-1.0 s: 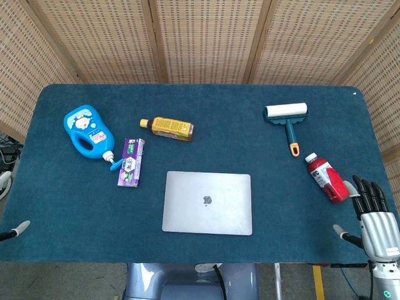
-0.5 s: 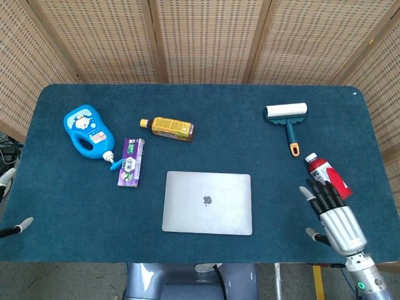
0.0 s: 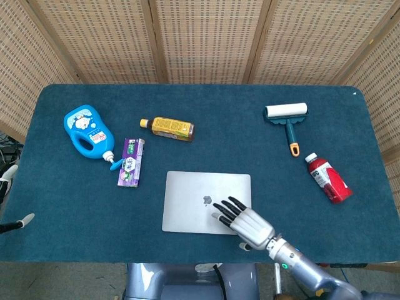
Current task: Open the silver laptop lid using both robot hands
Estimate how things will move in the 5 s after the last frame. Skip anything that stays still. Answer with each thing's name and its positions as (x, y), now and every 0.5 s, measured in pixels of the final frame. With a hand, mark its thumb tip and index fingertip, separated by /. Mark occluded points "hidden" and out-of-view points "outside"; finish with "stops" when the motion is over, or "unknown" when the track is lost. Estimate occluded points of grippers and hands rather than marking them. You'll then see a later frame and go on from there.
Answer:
silver laptop: (208, 203) (208, 203) (208, 203) (207, 202) (208, 195) (210, 183) (213, 176) (214, 174) (212, 174) stops
left robot hand: (33, 215)/(17, 166) (34, 214)/(19, 165) (35, 213)/(20, 164) (35, 212)/(20, 164) (35, 213)/(19, 164) (35, 213)/(20, 164) (36, 213)/(21, 164) (39, 213)/(26, 164) (91, 202)/(102, 166) (119, 196)/(141, 182) (140, 197)/(160, 185)
right robot hand: (240, 245)/(212, 214) (208, 244)/(183, 221) (205, 237)/(183, 217) (205, 234)/(183, 216) (205, 224)/(184, 205) (206, 202)/(185, 181) (211, 191)/(196, 172) (213, 187)/(202, 171) (212, 183)/(201, 167) (214, 178)/(202, 162) (213, 177)/(202, 161)

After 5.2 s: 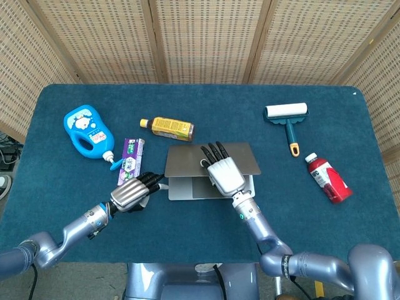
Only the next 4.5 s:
silver laptop: (212, 171) (211, 171) (210, 172) (211, 171) (212, 165) (213, 159) stops
left robot hand: (148, 198)/(168, 187) (161, 200)/(178, 193) (165, 201)/(182, 194) (167, 200)/(183, 193) (168, 200)/(185, 193) (169, 200)/(185, 193) (168, 200)/(185, 193) (164, 200)/(181, 191) (137, 203)/(156, 177) (76, 210)/(76, 167)
right robot hand: (212, 177)/(201, 161) (211, 176)/(201, 159) (210, 171)/(199, 155) (214, 157)/(205, 140) (229, 135)/(223, 118) (243, 124)/(238, 106) (246, 123)/(243, 103) (250, 130)/(245, 108) (272, 155)/(266, 126) (306, 186)/(303, 150)

